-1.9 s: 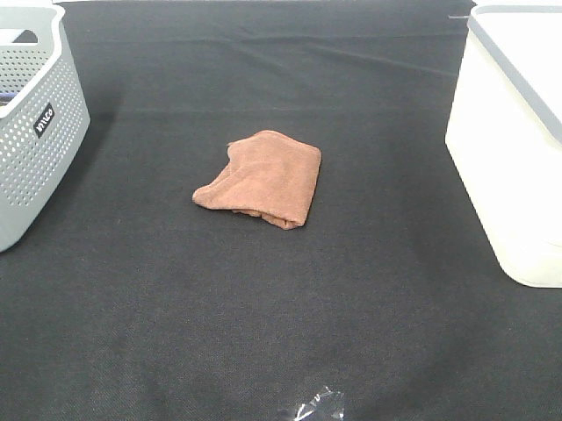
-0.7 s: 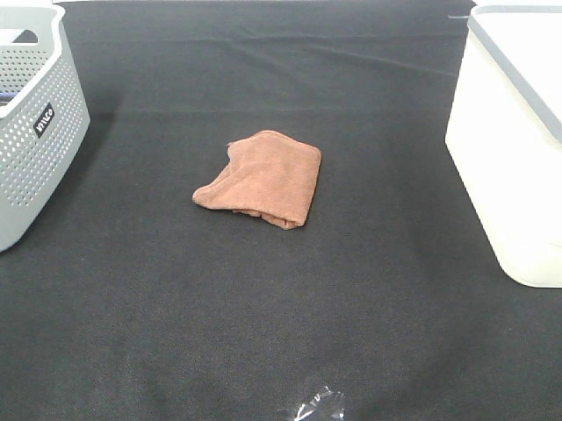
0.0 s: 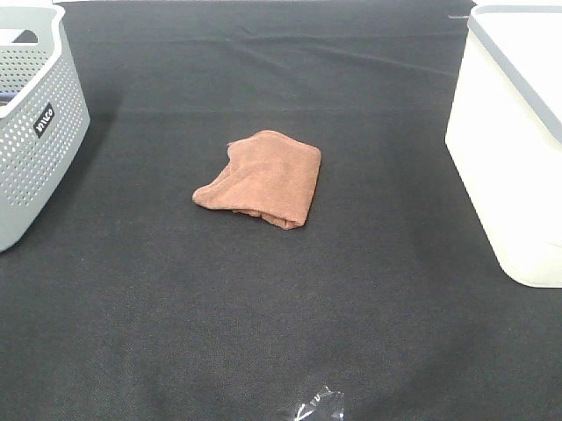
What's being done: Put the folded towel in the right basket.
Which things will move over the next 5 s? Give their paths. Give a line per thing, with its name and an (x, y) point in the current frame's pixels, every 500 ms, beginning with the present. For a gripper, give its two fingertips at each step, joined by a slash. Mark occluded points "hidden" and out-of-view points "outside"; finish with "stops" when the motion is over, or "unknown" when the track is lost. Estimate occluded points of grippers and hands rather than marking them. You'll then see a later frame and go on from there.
black robot gripper: outside outside outside outside outside outside (347, 63)/(425, 102) (314, 94)/(380, 132) (286, 128)/(344, 164) (280, 153)/(335, 186) (250, 157)/(303, 187)

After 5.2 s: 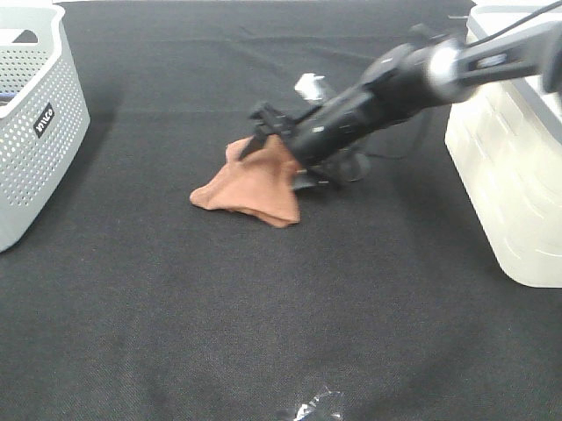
folded orange-brown towel: (255, 182) (240, 182) (225, 182) hidden hidden (557, 93) hidden hidden hidden hidden hidden
black robot gripper: (239, 158)/(290, 188) (234, 167)/(270, 184) (228, 175)/(249, 180) outside outside outside outside outside outside outside outside

